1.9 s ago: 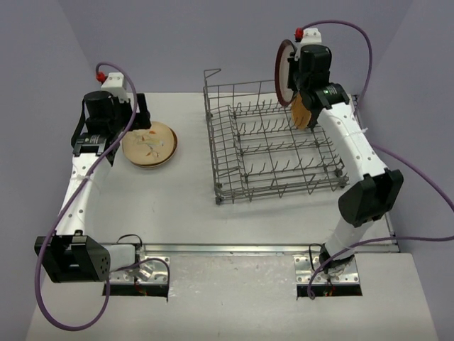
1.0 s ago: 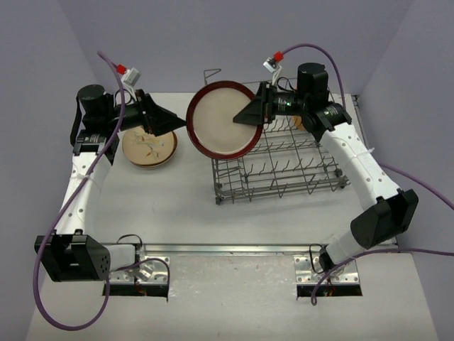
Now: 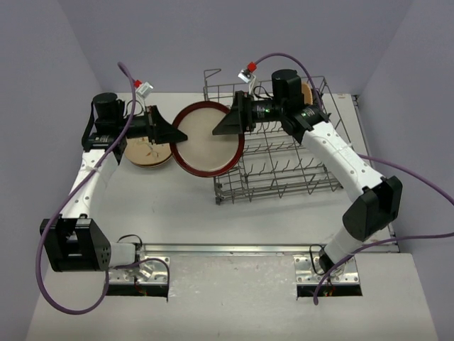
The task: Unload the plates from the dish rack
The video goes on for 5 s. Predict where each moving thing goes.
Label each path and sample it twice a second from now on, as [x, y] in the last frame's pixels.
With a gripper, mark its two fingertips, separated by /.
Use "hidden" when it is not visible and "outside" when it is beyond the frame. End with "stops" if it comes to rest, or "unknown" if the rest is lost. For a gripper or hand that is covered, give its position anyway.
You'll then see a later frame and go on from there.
red-rimmed cream plate: [207, 139] [165, 123] [149, 137] [146, 141] [145, 143] [145, 143] [149, 143] stops
robot's left gripper: [186, 136]/[187, 136] [140, 125]/[140, 124] [133, 142]/[134, 140] [130, 145]/[133, 142] [110, 139]/[122, 132] [94, 135]/[100, 133] [115, 147]/[120, 146] [103, 137]/[120, 132] [100, 96]/[124, 97] [108, 109]/[131, 110] [109, 108]/[133, 110]
robot's right gripper: [213, 132]/[220, 131] [230, 113]/[244, 112] [233, 111]/[247, 110] [233, 112]/[247, 110] [233, 112]/[247, 110] [236, 110]/[253, 109] [237, 110]/[254, 108] [250, 102]/[272, 100] [296, 90]/[320, 90] [304, 95]/[315, 95] [308, 99]/[309, 99]

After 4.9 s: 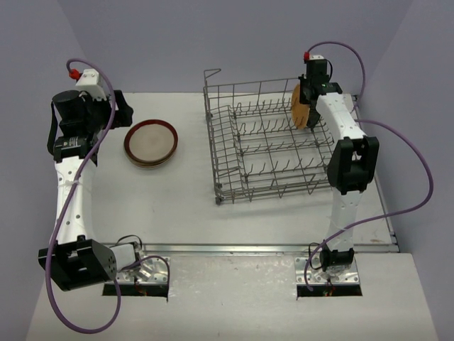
orange woven plate: [301, 106] [306, 100] [290, 81] [250, 91] [214, 136] [183, 121] [160, 127] [149, 134] [151, 137] stops
robot's left gripper: [108, 109]/[132, 110] [105, 102]/[133, 104] [107, 101]/[135, 103] [162, 108]/[174, 118] [194, 129]/[198, 135] [168, 121]/[169, 121] [142, 133]/[142, 133] [137, 137]/[138, 137] [130, 143]/[138, 136] [86, 119]/[107, 115] [118, 114]/[140, 115]
robot's right gripper: [306, 99]/[308, 99] [311, 97]/[311, 97] [312, 75]/[312, 75] [266, 86]/[266, 86] [227, 123]/[228, 123] [229, 120]/[242, 116] [256, 112]/[271, 113] [255, 112]/[269, 114] [254, 113]/[268, 114] [276, 99]/[298, 99] [315, 97]/[334, 96]

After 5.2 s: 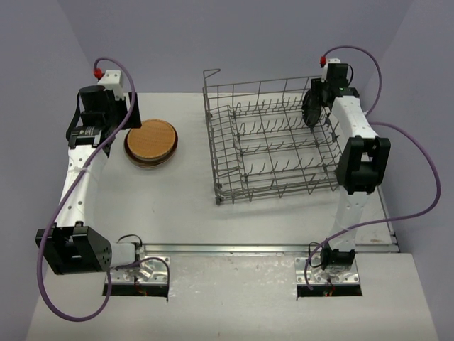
small black plate: [311, 108] [311, 108] [311, 108] [311, 108] [310, 107] [319, 95] [298, 76] [228, 132] [203, 139] [168, 127] [154, 130]
robot's left gripper: [117, 114]/[139, 115] [117, 114]/[139, 116] [118, 113]/[140, 114] [118, 113]/[140, 114] [119, 113]/[141, 113] [118, 113]/[145, 113] [147, 103]/[168, 111] [191, 133]/[198, 142] [196, 144]/[198, 147] [161, 131]/[161, 131] [140, 143]/[140, 143]
robot's right gripper: [317, 102]/[334, 100] [318, 101]/[333, 100] [323, 91]/[341, 90] [314, 99]/[328, 97] [315, 111]/[316, 110] [326, 98]/[327, 98] [323, 61]/[324, 61] [231, 143]/[231, 143] [224, 148]/[225, 147] [223, 145]/[236, 139] [250, 131]/[266, 127]

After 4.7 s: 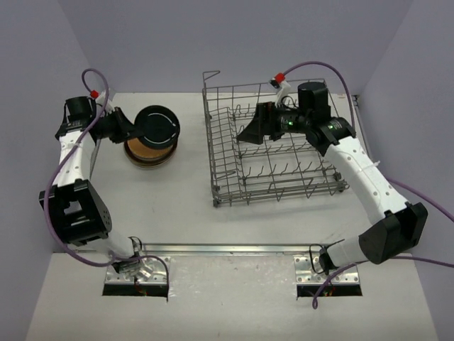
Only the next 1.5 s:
small black plate: [157, 127] [153, 132] [149, 137] [147, 140]
robot's left gripper: [145, 134]/[145, 134] [134, 144]/[134, 144] [130, 146]/[138, 139] [118, 118]/[141, 119]
robot's right gripper: [238, 137]/[252, 133] [252, 131]/[267, 126] [252, 131]/[268, 127] [268, 125]/[291, 121]

